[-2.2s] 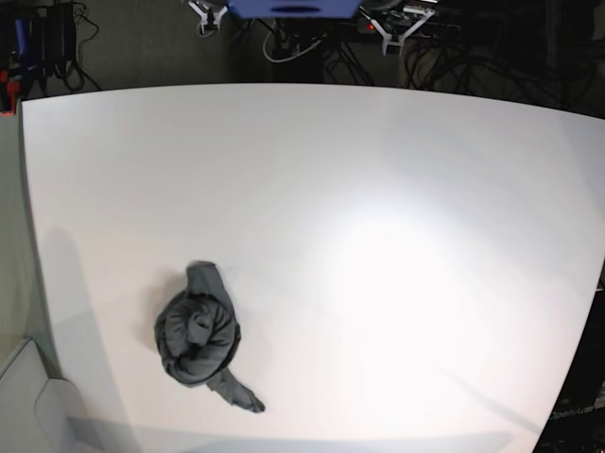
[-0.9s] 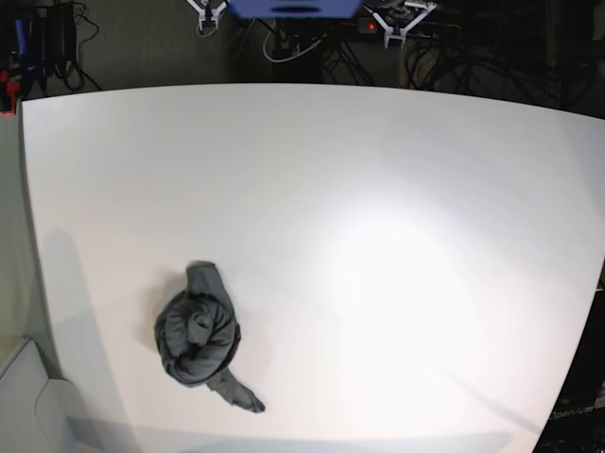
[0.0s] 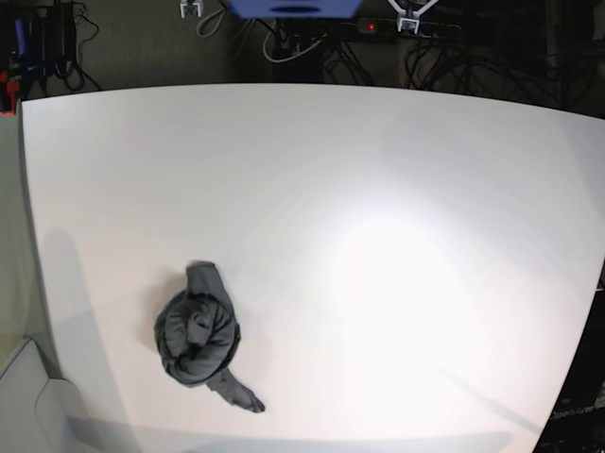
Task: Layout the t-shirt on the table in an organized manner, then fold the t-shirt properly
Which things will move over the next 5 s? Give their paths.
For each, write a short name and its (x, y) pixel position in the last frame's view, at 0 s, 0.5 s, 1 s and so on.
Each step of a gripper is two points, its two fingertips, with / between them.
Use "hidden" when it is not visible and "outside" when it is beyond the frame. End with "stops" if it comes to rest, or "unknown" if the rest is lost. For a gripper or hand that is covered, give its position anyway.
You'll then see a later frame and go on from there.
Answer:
robot's left gripper: outside outside (441, 30)/(441, 30) (472, 75)/(471, 75) (493, 107)/(493, 107) (489, 130)/(488, 130) (491, 150)/(491, 150) (503, 149)/(503, 149) stops
robot's right gripper: outside outside (196, 14)/(195, 14) (143, 60)/(142, 60) (119, 110)/(118, 110) (112, 188)/(111, 188) (142, 289)/(128, 297) (189, 298)/(174, 306) (207, 289)/(193, 294) (207, 289)/(193, 292) (214, 279)/(200, 281)

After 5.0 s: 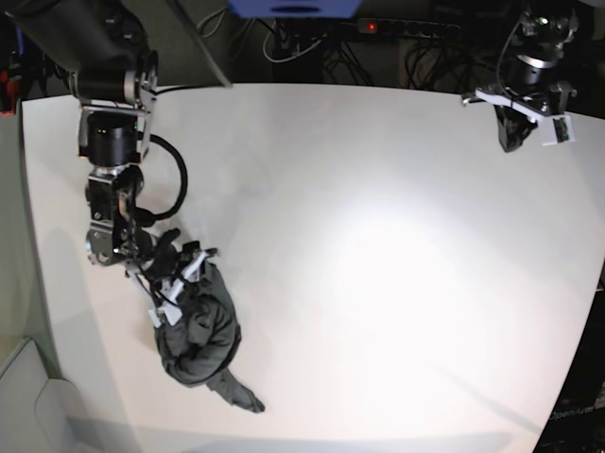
dark grey t-shirt: (201, 337) (201, 337) (208, 330) (213, 325) (213, 325) (213, 325) (212, 325) (212, 327) (213, 331) (214, 339) (219, 285)
robot's right gripper: (214, 279)/(200, 281) (208, 279)/(206, 279) (165, 356)/(164, 357) (144, 400)/(143, 400) (220, 277)/(206, 284) (250, 256)/(228, 266) (241, 269)/(217, 274) (233, 278)/(231, 278) (206, 305)/(204, 306) (176, 409)/(173, 410) (181, 385)/(178, 386)

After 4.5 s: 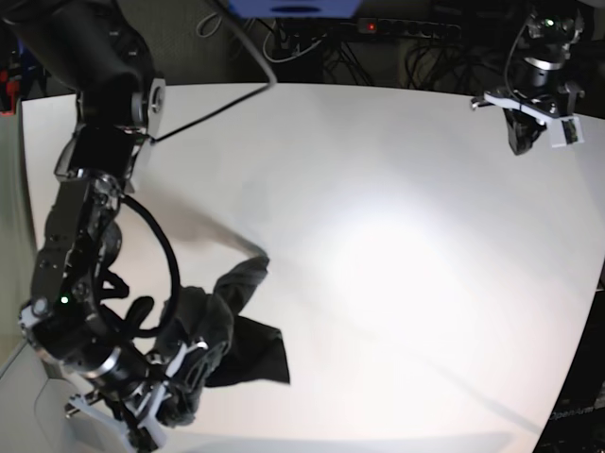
dark grey t-shirt: (215, 340) (220, 281) (229, 239) (262, 306) (298, 269) (310, 219) (311, 223) (312, 240) (320, 258) (327, 276) (327, 256)
robot's left gripper: (513, 152)/(513, 152) (512, 144)/(512, 144) (512, 144)/(512, 144) (511, 144)/(511, 144) (511, 141)/(511, 141) (510, 150)/(510, 150) (511, 157)/(511, 157) (512, 165)/(512, 165) (512, 164)/(511, 164) (512, 164)/(512, 165) (513, 169)/(513, 169)
robot's right gripper: (175, 413)/(172, 414) (180, 384)/(177, 386) (218, 293)/(216, 295) (248, 358)/(246, 361) (283, 266)/(281, 268) (333, 158)/(332, 160) (322, 148)/(321, 150) (317, 213)/(315, 215) (305, 304)/(303, 307) (321, 319)/(319, 322) (322, 300)/(321, 302)

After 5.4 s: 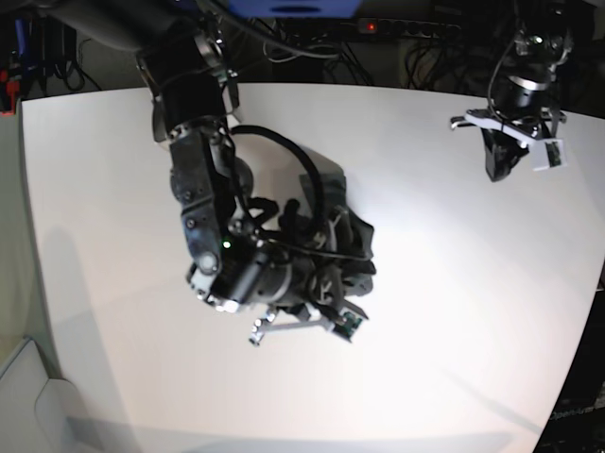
dark grey t-shirt: (331, 247) (350, 259) (305, 283) (237, 295) (338, 247) (370, 266) stops
robot's left gripper: (492, 177)/(492, 177) (488, 178)/(488, 178) (488, 175)/(488, 175) (483, 170)/(483, 170) (481, 163)/(481, 163) (502, 158)/(502, 158) (505, 188)/(494, 190) (468, 240)/(440, 240) (468, 267)/(434, 267) (439, 259)/(404, 253) (440, 261)/(406, 255)
robot's right gripper: (334, 285)/(333, 287) (354, 299)/(352, 302) (255, 317)/(253, 318) (229, 279)/(227, 279) (364, 239)/(362, 241) (366, 267)/(364, 269) (369, 258)/(368, 260) stops

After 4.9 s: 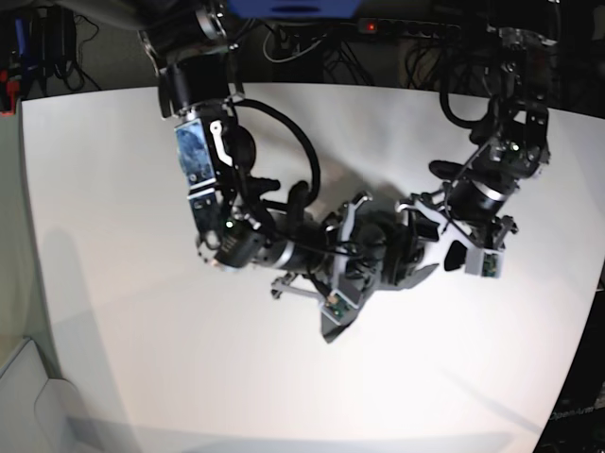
dark grey t-shirt: (370, 265) (367, 264) (366, 264) (365, 263) (362, 263) (359, 262) (370, 255) (392, 253) (409, 264) (425, 300) (441, 318)
robot's left gripper: (440, 265)/(405, 259) (403, 262)/(370, 248) (402, 258)/(369, 241) (406, 266)/(374, 251) (397, 263)/(365, 251) (366, 251)/(348, 240) (364, 240)/(358, 237) (400, 249)/(394, 245) (421, 268)/(415, 266) (472, 327)/(466, 326) (527, 348)/(522, 348)
robot's right gripper: (370, 260)/(368, 261) (364, 259)/(363, 261) (365, 259)/(363, 261) (366, 257)/(364, 259) (365, 256)/(364, 258) (365, 255)/(363, 257) (365, 255)/(363, 257) (358, 260)/(356, 262) (348, 265)/(346, 266) (334, 264)/(332, 266) (306, 278)/(304, 280)

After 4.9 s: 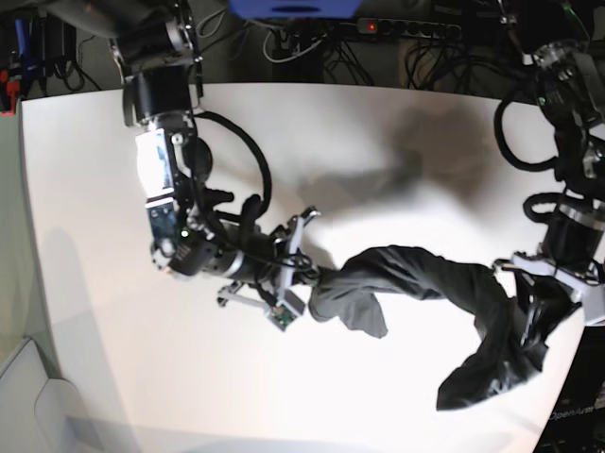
dark grey t-shirt: (444, 316) (430, 326) (418, 300) (406, 275) (396, 253) (392, 248) (398, 245) stops
robot's left gripper: (520, 346)/(514, 346) (565, 340)/(560, 341) (560, 330)/(555, 330) (552, 318)/(548, 318) (538, 275)/(534, 276) (537, 246)/(522, 250) outside/(572, 229) outside/(565, 214) (588, 190)/(541, 201) outside/(565, 149) (603, 115)/(560, 128)
robot's right gripper: (317, 272)/(315, 273) (275, 333)/(273, 334) (254, 343)/(252, 345) (232, 319)/(230, 321) (244, 290)/(232, 298) (246, 269)/(235, 277) (247, 254)/(235, 263) (248, 251)/(237, 259) (279, 282)/(268, 292) (315, 287)/(298, 303) (305, 294)/(278, 314)

